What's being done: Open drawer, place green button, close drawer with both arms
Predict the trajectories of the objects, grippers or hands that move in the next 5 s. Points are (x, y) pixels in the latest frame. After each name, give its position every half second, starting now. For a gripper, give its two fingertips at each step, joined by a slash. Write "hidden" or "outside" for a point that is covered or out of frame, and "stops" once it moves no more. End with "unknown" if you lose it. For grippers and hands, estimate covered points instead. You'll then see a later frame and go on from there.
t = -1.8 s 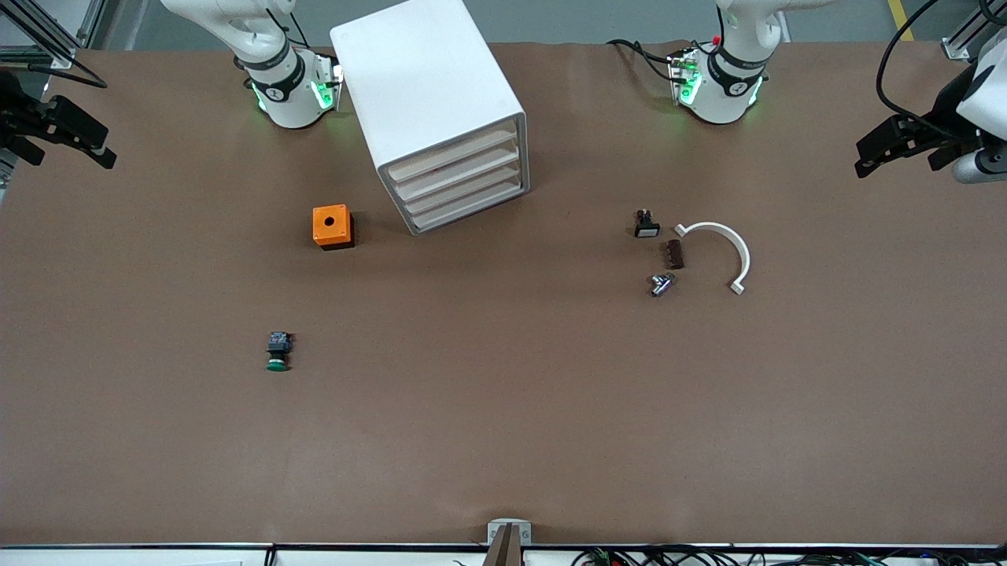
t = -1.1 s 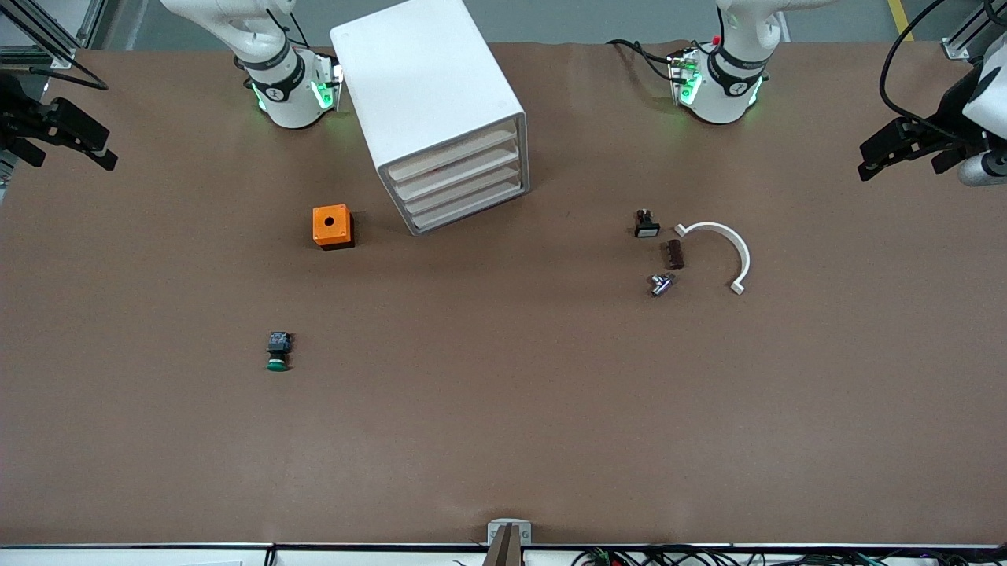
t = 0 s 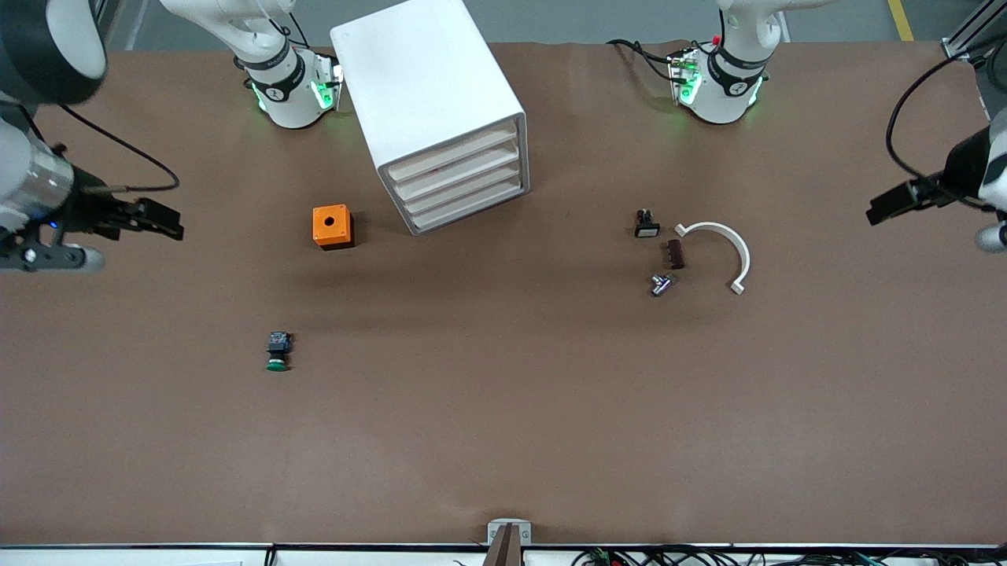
green button: (279, 351) (279, 351) (279, 351) (279, 351) (279, 351) (279, 351) (279, 351) (277, 351) (268, 351) (270, 335) (319, 306)
robot's left gripper: (872, 218)/(933, 201) (825, 301)/(865, 263) (707, 307)/(728, 260) (603, 284)/(614, 240) (553, 261)/(559, 222) (524, 233)/(526, 199) (506, 219)/(504, 188) (486, 211)/(484, 179) (475, 195)/(473, 174) (475, 193)/(473, 177) (473, 186)/(472, 181)
robot's right gripper: (120, 234)/(178, 234) (187, 311)/(236, 311) (225, 341)/(269, 340) (245, 342)/(287, 342) (255, 345)/(295, 344) (259, 340)/(299, 339) (271, 340)/(290, 339) (270, 342)/(287, 341) (257, 342)/(276, 341) (270, 316)/(290, 319) (333, 281)/(351, 289)

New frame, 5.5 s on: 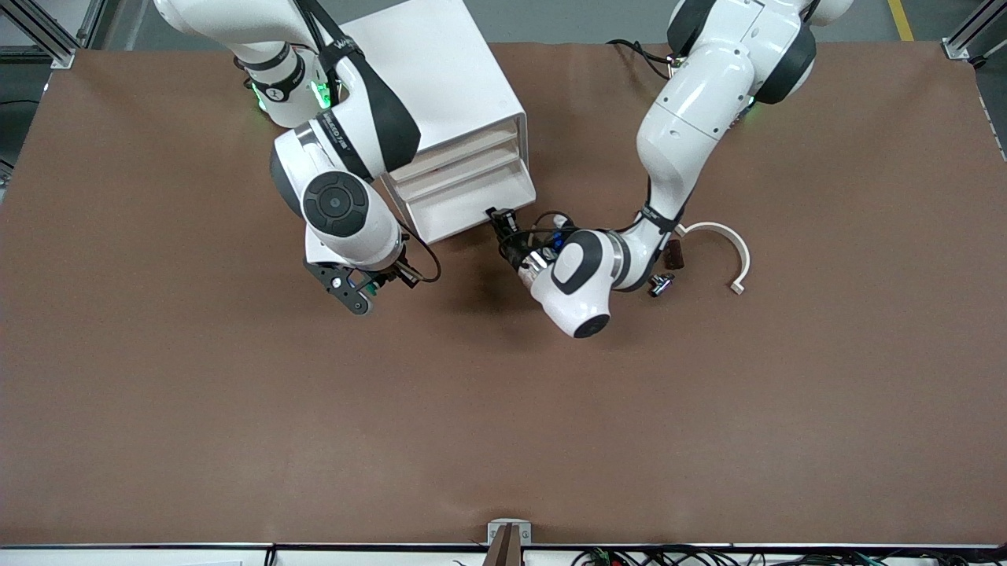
green button: (371, 275) (405, 254) (446, 236) (454, 234) (467, 231) (477, 230) stops
white drawer: (456, 176) (469, 201) stops
robot's left gripper: (489, 215)/(488, 210) (505, 242)/(504, 238) (516, 262)/(512, 244) (563, 307)/(558, 273) (622, 343)/(618, 301) (678, 353)/(688, 302) (711, 345)/(745, 306) (666, 344)/(711, 322) (587, 321)/(630, 310) (527, 301)/(567, 293) (490, 270)/(530, 264)
robot's right gripper: (389, 258)/(404, 272) (427, 239)/(439, 256) (467, 226)/(477, 242) (471, 224)/(480, 240) (488, 219)/(497, 234) (490, 217)/(499, 232) (488, 213)/(502, 236) (488, 205)/(508, 241) (465, 175)/(487, 219) (355, 141)/(392, 184) (244, 144)/(291, 171)

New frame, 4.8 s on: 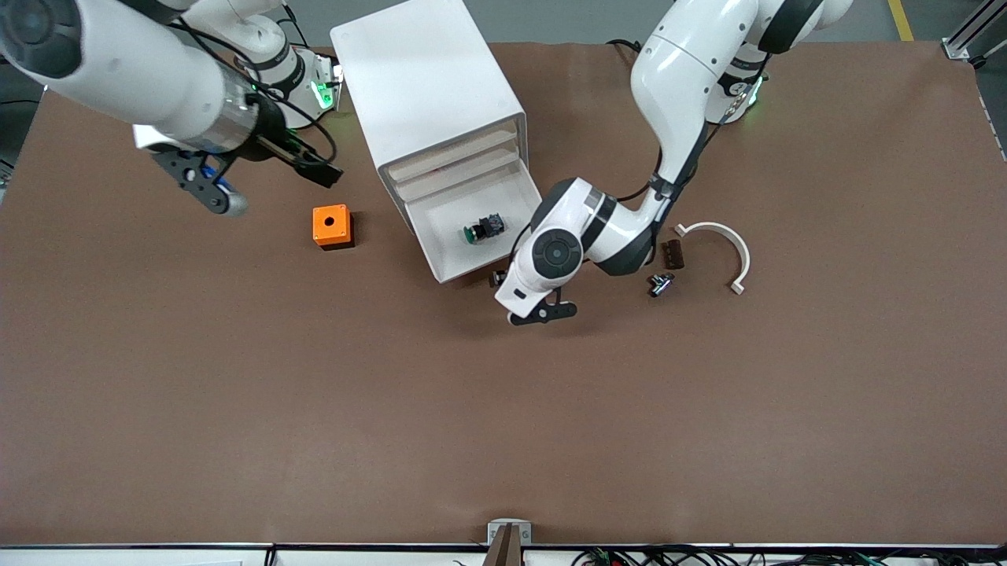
green button: (483, 228) (474, 216) (465, 192) hidden hidden hidden hidden hidden hidden hidden hidden
white drawer: (472, 211) (464, 195) (453, 171) (444, 153) stops
robot's left gripper: (502, 281)/(542, 274) (478, 257)/(518, 250) (460, 231)/(499, 223) (448, 209)/(484, 196) (465, 223)/(498, 202) (537, 308)/(566, 276) (619, 353)/(652, 322) (755, 354)/(796, 327) (837, 318)/(886, 294) (914, 271)/(974, 255) (916, 244)/(980, 229)
robot's right gripper: (291, 139)/(335, 174) (175, 156)/(224, 175) (86, 183)/(143, 191) (51, 180)/(115, 186) (49, 179)/(114, 185) stops

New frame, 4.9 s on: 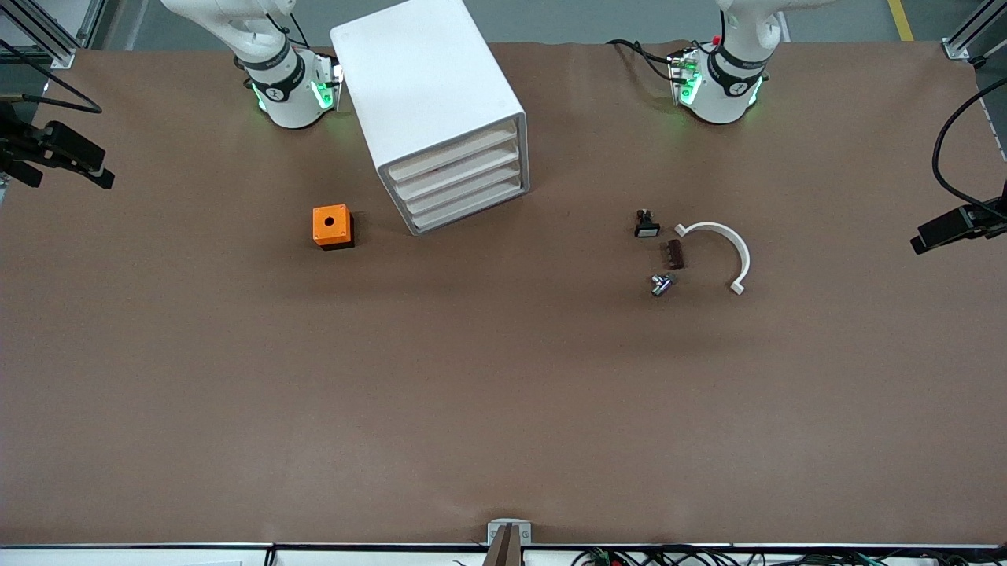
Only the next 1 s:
robot's left gripper: (917, 247)/(981, 232) (894, 196)/(958, 184) (870, 175)/(936, 165)

